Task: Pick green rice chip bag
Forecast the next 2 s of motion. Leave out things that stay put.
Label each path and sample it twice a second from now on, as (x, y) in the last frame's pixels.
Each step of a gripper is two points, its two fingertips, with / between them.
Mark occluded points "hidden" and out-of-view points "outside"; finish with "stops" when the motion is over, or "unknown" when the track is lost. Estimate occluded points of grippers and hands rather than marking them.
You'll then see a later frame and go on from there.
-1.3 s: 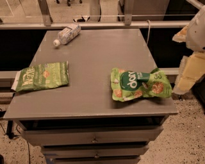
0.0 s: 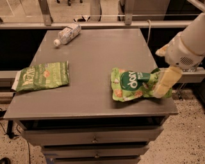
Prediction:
green rice chip bag: (141, 85) (138, 83) (136, 81) (135, 80) (135, 79)
robot gripper: (156, 53)/(156, 95) (150, 60)/(150, 95) (143, 67)/(144, 94) (139, 74)/(140, 93) (139, 80)/(140, 91)

